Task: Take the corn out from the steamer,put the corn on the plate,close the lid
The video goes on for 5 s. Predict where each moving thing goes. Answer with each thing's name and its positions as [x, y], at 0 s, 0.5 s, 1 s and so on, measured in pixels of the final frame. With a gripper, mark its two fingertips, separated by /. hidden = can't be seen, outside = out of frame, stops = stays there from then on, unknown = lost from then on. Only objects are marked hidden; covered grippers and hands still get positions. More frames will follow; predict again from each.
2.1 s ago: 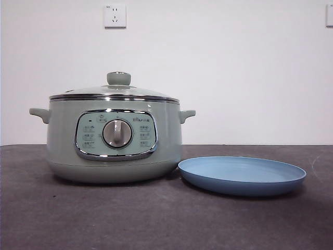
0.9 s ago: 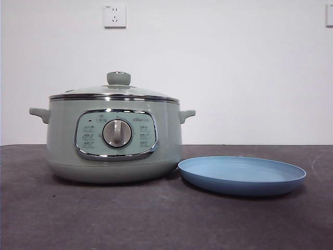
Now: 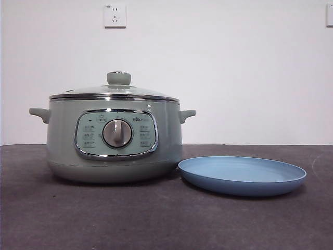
glass lid with knob: [115, 91] [115, 91] [115, 91] [115, 91] [115, 91] [115, 91] [115, 91] [115, 91] [115, 91] [114, 90] [116, 76]
left gripper: outside outside outside outside outside [81, 35]/[112, 19] [102, 76]/[134, 68] [107, 85]/[140, 83] [118, 84]/[137, 84] [123, 83]/[135, 83] [124, 64]/[136, 65]

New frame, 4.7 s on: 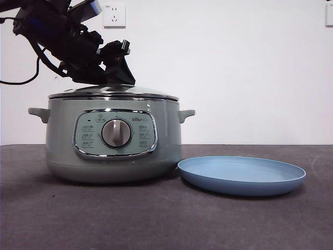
glass lid with knob: [114, 90] [117, 67] [100, 15] hidden hidden hidden hidden hidden hidden hidden hidden
left gripper: [123, 82]/[135, 83] [125, 53]/[137, 53] [107, 5]/[119, 3] outside outside outside outside outside outside outside outside
right gripper: outside outside [296, 0]/[322, 2] [289, 0]/[318, 11] [271, 0]/[302, 16] [211, 0]/[246, 19] [143, 11]/[180, 36] [103, 68]/[142, 82] [98, 113]/[136, 118] [99, 129]/[128, 133] [106, 97]/[127, 100]

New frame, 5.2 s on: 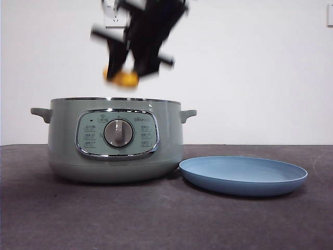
glass lid with knob: hidden hidden hidden hidden hidden hidden hidden hidden [97, 23] [114, 65] [116, 79]
yellow corn cob: [121, 78] hidden [243, 25] [245, 120] [246, 163] [246, 168] stops
left gripper: outside outside outside outside outside outside outside outside [107, 14]/[119, 11] [124, 52]/[136, 51] [125, 69]/[137, 68]
right gripper: [109, 81]/[126, 83] outside [227, 31]/[243, 37] [228, 124]/[243, 130] [228, 167]/[243, 170] [221, 168]/[253, 170] [226, 104]/[266, 114] [255, 1]/[297, 19] outside outside outside

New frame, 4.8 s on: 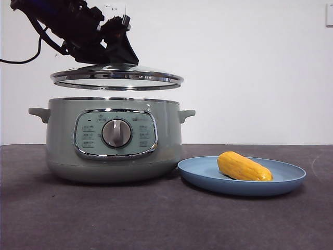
glass lid with knob: [117, 75] [114, 84] [112, 89] [113, 90] [116, 91] stops
left gripper: [126, 64]/[138, 63] [123, 75]/[136, 74] [121, 82]/[133, 82] [122, 83]/[133, 83] [125, 84]/[137, 84] [124, 85]/[138, 85] [112, 75]/[139, 73] [87, 42]/[122, 32] outside outside outside

